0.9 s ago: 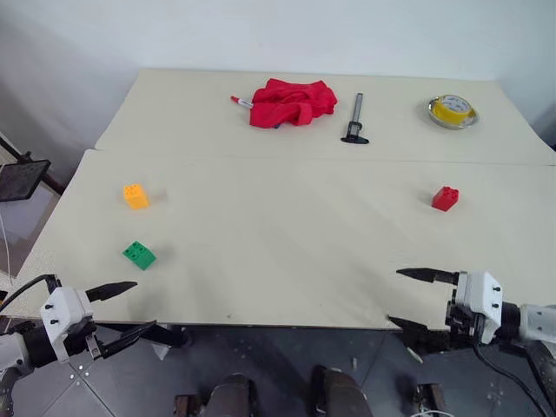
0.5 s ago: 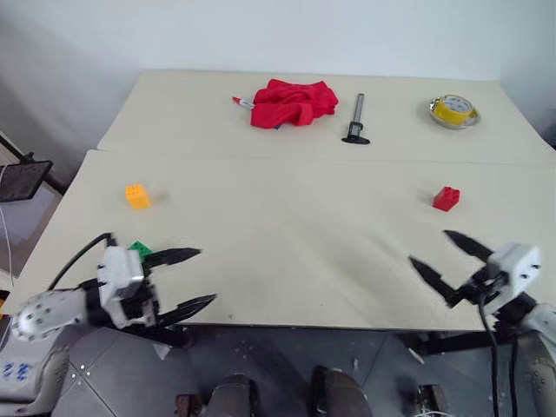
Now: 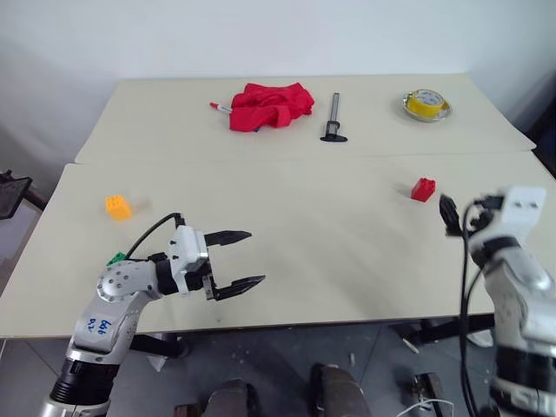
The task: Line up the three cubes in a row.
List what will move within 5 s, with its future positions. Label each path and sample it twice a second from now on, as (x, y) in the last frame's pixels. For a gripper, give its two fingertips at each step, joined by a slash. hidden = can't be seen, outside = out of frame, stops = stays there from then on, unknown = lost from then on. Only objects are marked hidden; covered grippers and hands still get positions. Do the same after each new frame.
red toy brick: (423, 189) (434, 191) (370, 229) (318, 258) stops
green toy brick: (121, 265) (124, 264) (128, 263) (130, 262) (131, 262) (131, 262) (121, 268) (174, 249) (244, 238) (258, 250) (261, 255)
left gripper: (252, 235)/(266, 276) (268, 241)/(281, 281) (247, 250)/(262, 290) (230, 258)/(246, 296) (145, 279)/(173, 306) (60, 301)/(100, 316) (100, 271)/(129, 285) (191, 236)/(203, 253) (264, 221)/(269, 245) (277, 210)/(282, 247) (164, 182)/(193, 211)
right gripper: (492, 195)/(441, 195) (448, 184)/(423, 192) (374, 219)/(362, 233) (314, 246)/(312, 265) (317, 251)/(319, 288) (320, 257)/(327, 311) (320, 263)/(328, 318) (333, 261)/(337, 314) (352, 256)/(351, 305) (360, 252)/(357, 301) (347, 233)/(341, 281)

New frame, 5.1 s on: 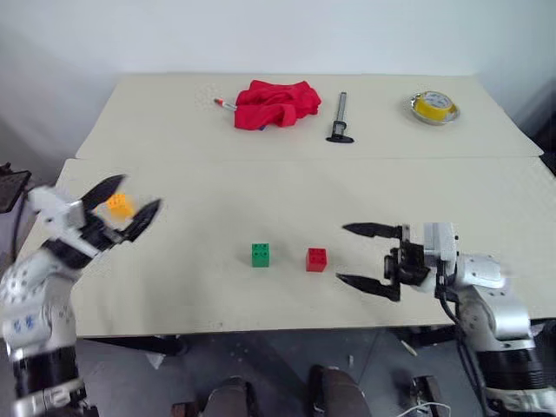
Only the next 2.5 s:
yellow toy brick: (121, 205) (131, 200) (123, 203) (155, 220) (187, 237) (208, 248)
left gripper: (125, 175)/(162, 199) (57, 274)/(103, 270) (89, 195)/(142, 192) (136, 210)/(170, 217) (182, 226)/(197, 241) (212, 235)/(215, 256)
right gripper: (341, 227)/(335, 275) (321, 225)/(317, 276) (322, 228)/(321, 280) (333, 230)/(329, 280) (343, 232)/(337, 280) (351, 235)/(341, 281)

